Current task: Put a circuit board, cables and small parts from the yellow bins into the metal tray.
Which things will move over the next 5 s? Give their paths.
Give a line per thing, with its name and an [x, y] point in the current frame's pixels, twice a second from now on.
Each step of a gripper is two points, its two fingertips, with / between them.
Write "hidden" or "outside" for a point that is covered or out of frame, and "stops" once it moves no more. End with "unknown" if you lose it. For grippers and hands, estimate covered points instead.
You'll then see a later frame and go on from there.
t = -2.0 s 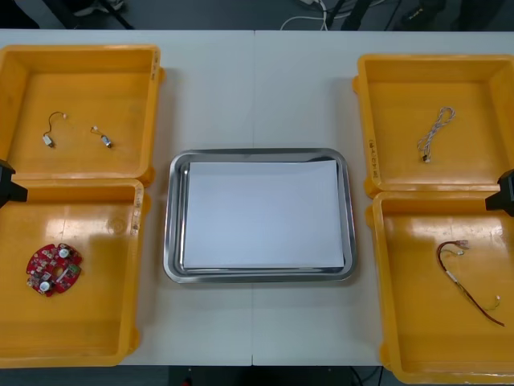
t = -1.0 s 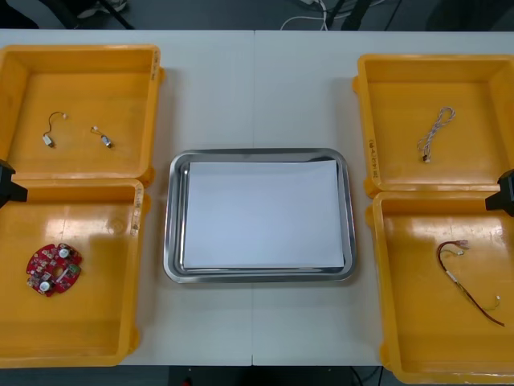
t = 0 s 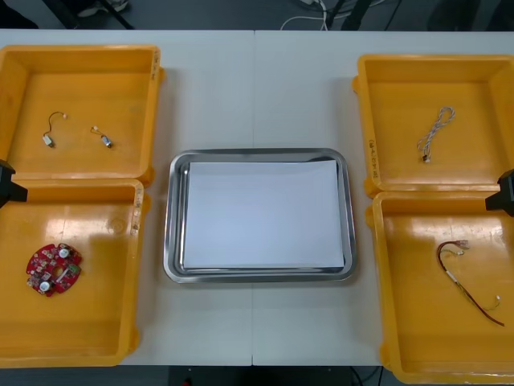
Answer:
left gripper: [27, 190]/[26, 201] [27, 190]/[26, 201] [27, 190]/[26, 201] [27, 190]/[26, 201] [27, 190]/[26, 201] [27, 190]/[26, 201] [27, 190]/[26, 201] [37, 204]/[35, 215] [37, 203]/[35, 215] [47, 195]/[47, 205] [45, 221]/[46, 232]
right gripper: [485, 199]/[487, 210] [485, 199]/[487, 210] [485, 199]/[487, 210] [485, 199]/[487, 210] [485, 199]/[487, 210] [485, 199]/[487, 210] [488, 191]/[489, 202] [489, 181]/[490, 192] [482, 207]/[483, 218] [474, 245]/[475, 257] [469, 270]/[472, 281]

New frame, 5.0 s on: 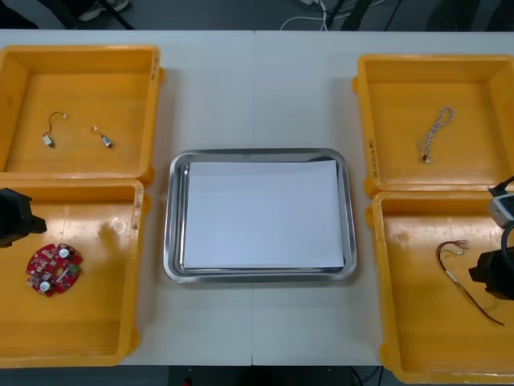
round red circuit board: [55, 269] [55, 269] [55, 269] [55, 269] [55, 269] [55, 269] [55, 269] hidden hidden [16, 253] [32, 230]
red and black wire harness: [464, 280] [464, 280] [464, 280] [464, 280] [464, 280] [464, 280] [464, 280] [464, 280] [467, 281] [478, 277] [493, 264]
left gripper: [45, 221]/[46, 232] [55, 232]/[58, 240] [69, 242]/[66, 250] [79, 248]/[55, 271] [82, 253]/[51, 279] [84, 259]/[47, 288] [84, 261]/[46, 289] [80, 263]/[44, 289] [69, 259]/[37, 284] [47, 248]/[15, 274] [55, 220]/[23, 247]
right gripper: [469, 270]/[472, 281] [447, 281]/[466, 303] [453, 274]/[476, 295] [449, 271]/[472, 293] [449, 277]/[471, 299] [448, 283]/[471, 306] [439, 283]/[463, 306] [443, 282]/[462, 300] [455, 281]/[460, 286] [466, 274]/[471, 279] [484, 260]/[488, 267]

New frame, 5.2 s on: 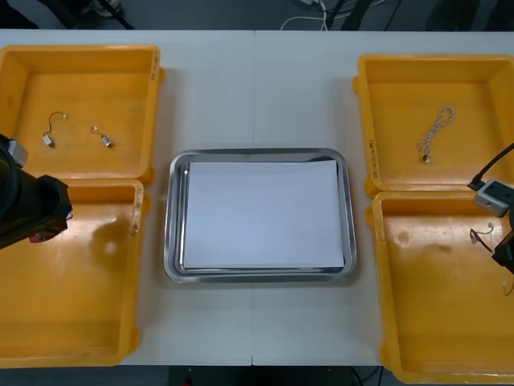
round red circuit board: [43, 216] hidden hidden hidden [195, 208] [205, 221] [210, 232] [213, 238] stops
red and black wire harness: [500, 257] [501, 226] [503, 194] [483, 198] [443, 207] [426, 208] [414, 207] stops
left gripper: [66, 205]/[34, 232] [104, 188]/[72, 214] [142, 171]/[111, 197] [185, 178]/[154, 204] [217, 201]/[187, 228] [227, 214]/[197, 241] [232, 225]/[202, 252] [234, 231]/[204, 257] [238, 230]/[201, 260] [236, 226]/[198, 256] [233, 221]/[194, 251]
right gripper: [493, 253]/[497, 260] [496, 222]/[501, 229] [500, 191]/[504, 198] [473, 191]/[478, 197] [432, 200]/[436, 207] [414, 203]/[419, 210] [403, 205]/[408, 211] stops

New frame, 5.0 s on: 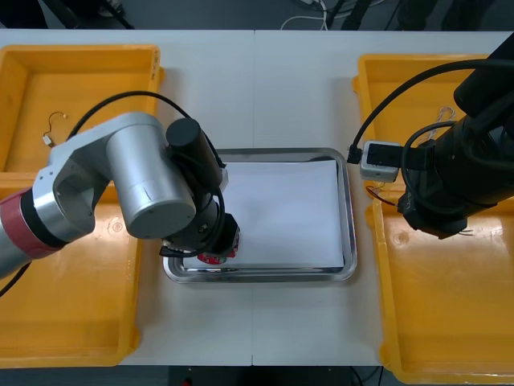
red and black wire harness: [413, 207] [383, 213] hidden hidden hidden hidden hidden hidden hidden [303, 237] [303, 237]
left gripper: [233, 221]/[194, 251] [195, 182]/[155, 208] [149, 164]/[111, 165] [95, 142]/[58, 143] [61, 138]/[25, 140] [55, 137]/[20, 139] [49, 135]/[16, 139] [52, 136]/[24, 140] [56, 136]/[32, 141] [57, 136]/[37, 142] [58, 137]/[41, 144]
right gripper: [402, 205]/[406, 211] [373, 214]/[377, 220] [335, 222]/[339, 229] [311, 231]/[314, 237] [297, 235]/[299, 242] [294, 241]/[296, 247] [291, 246]/[292, 253] [293, 242]/[296, 256] [295, 238]/[299, 259] [302, 220]/[307, 244] [314, 174]/[323, 195]

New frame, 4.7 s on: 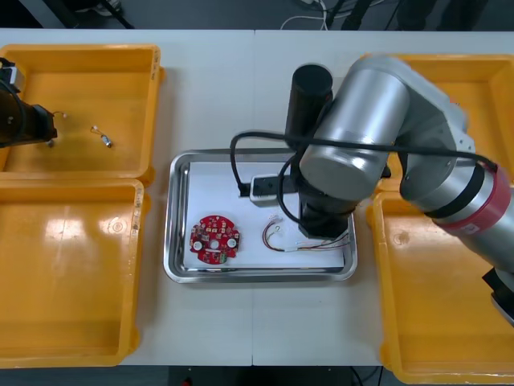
small silver motor with wire: [52, 130] [52, 130] [52, 130] [55, 130] [58, 129] [85, 121] [118, 112] [151, 102] [189, 111] [210, 146] [212, 169]
left gripper: [56, 135]/[39, 142] [59, 138]/[43, 146] [55, 139]/[46, 146] [54, 138]/[45, 144] [53, 136]/[45, 142] [78, 128]/[69, 133] [109, 119]/[100, 123] [140, 110]/[130, 112] [179, 120]/[169, 122] [204, 154]/[195, 157] [206, 176]/[197, 179]
right gripper: [306, 208]/[312, 233] [320, 151]/[330, 170] [397, 111]/[421, 103] [422, 107]/[451, 100] [448, 104]/[481, 98] [447, 107]/[479, 107] [439, 113]/[468, 118] [430, 119]/[458, 130] [423, 128]/[448, 143] [411, 133]/[435, 147] [409, 134]/[433, 148]

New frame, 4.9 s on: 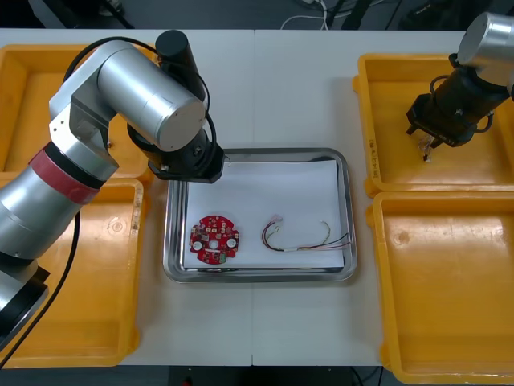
small silver motor with wire: [212, 167] [214, 174] [216, 179] stops
purple and white twisted cable: [435, 133] [435, 133] [435, 133] [433, 133] [431, 128] [439, 110] [459, 87] [443, 76] [398, 108] [359, 140] [330, 160]
left gripper: [206, 175]/[197, 178] [208, 180]/[199, 184] [210, 185]/[200, 188] [214, 183]/[196, 190] [208, 178]/[182, 184] [163, 157]/[130, 162] [117, 136]/[84, 144] [108, 125]/[76, 129] [107, 126]/[78, 131] [108, 130]/[80, 136] [111, 137]/[84, 141]
right gripper: [409, 133]/[433, 147] [409, 136]/[433, 150] [410, 138]/[434, 152] [413, 140]/[431, 150] [422, 138]/[428, 141] [433, 119]/[440, 123] [456, 97]/[464, 100] [444, 84]/[452, 85] [402, 113]/[409, 117] [365, 143]/[370, 148] [337, 161]/[340, 166]

